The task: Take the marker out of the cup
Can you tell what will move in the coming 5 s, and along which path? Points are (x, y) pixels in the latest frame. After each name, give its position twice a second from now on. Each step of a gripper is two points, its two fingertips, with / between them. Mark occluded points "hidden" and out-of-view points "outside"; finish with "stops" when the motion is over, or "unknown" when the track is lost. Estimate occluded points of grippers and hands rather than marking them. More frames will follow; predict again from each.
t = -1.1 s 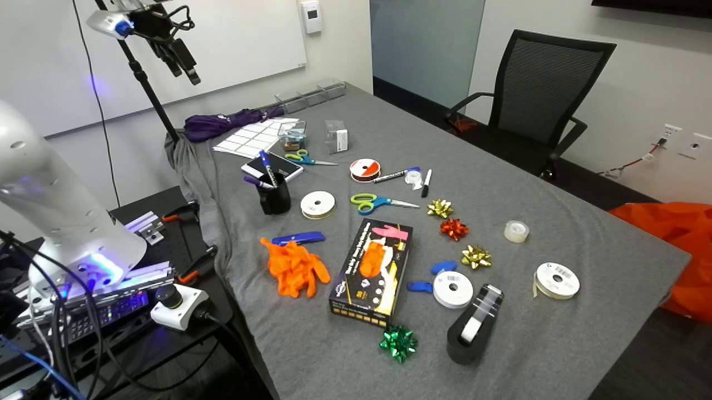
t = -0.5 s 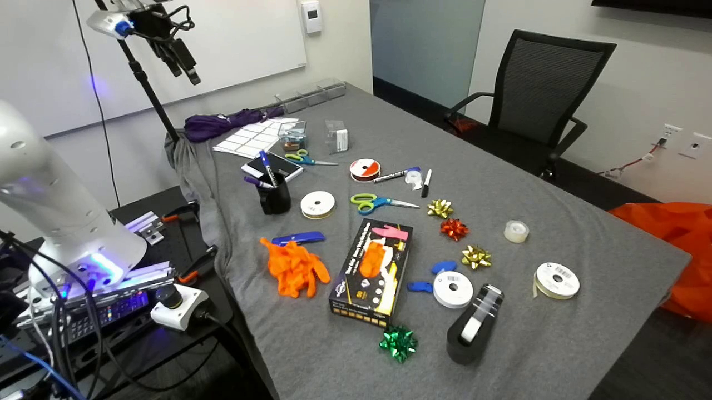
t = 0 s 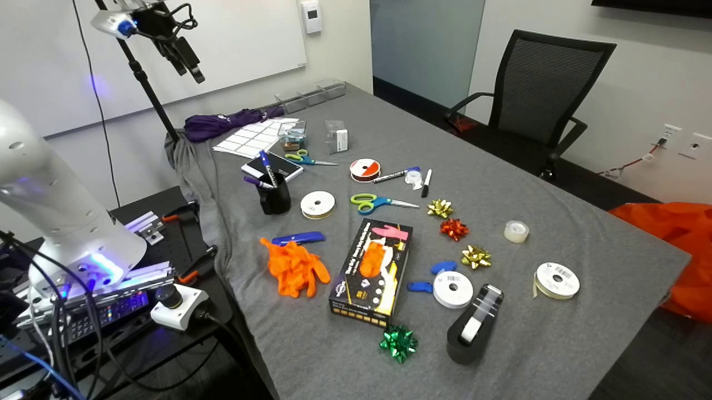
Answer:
gripper: (201, 79)/(184, 72) (205, 79)/(189, 73) (210, 81)/(195, 77) (242, 95)/(230, 93) (259, 127)/(250, 125) (258, 145)/(250, 141) (259, 150)/(251, 144) (266, 147)/(260, 140) (272, 153)/(266, 148) (273, 159)/(266, 155) (276, 162)/(268, 158)

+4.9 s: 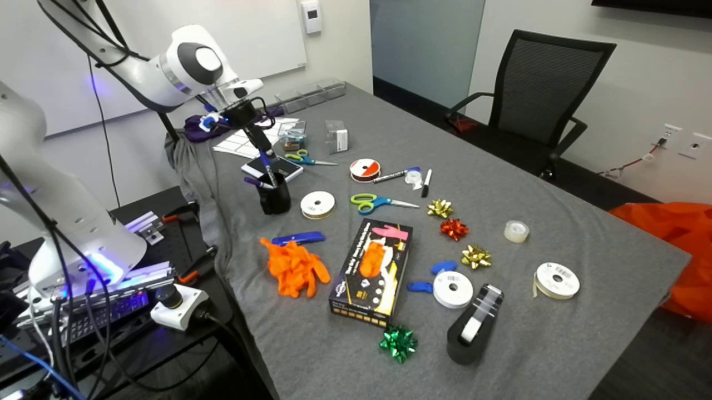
blue-capped gray marker: (270, 173) (270, 173) (270, 173) (271, 173) (264, 169) (250, 161) (232, 142) (223, 127) (233, 94) (278, 69) (331, 71)
black cup: (274, 194) (274, 194) (274, 194) (274, 194) (270, 192) (261, 188) (247, 192) stops
purple-capped marker: (263, 184) (263, 184) (263, 184) (263, 184) (258, 182) (246, 180) hidden hidden hidden hidden hidden
gripper: (275, 160)/(268, 157) (276, 164)/(268, 160) (274, 167)/(267, 163) (274, 168)/(271, 165) (275, 165)/(274, 163) (260, 159)/(259, 157) (234, 129)/(233, 126) (225, 110)/(224, 108) (230, 77)/(228, 75) (275, 48)/(272, 45) (327, 44)/(324, 42)

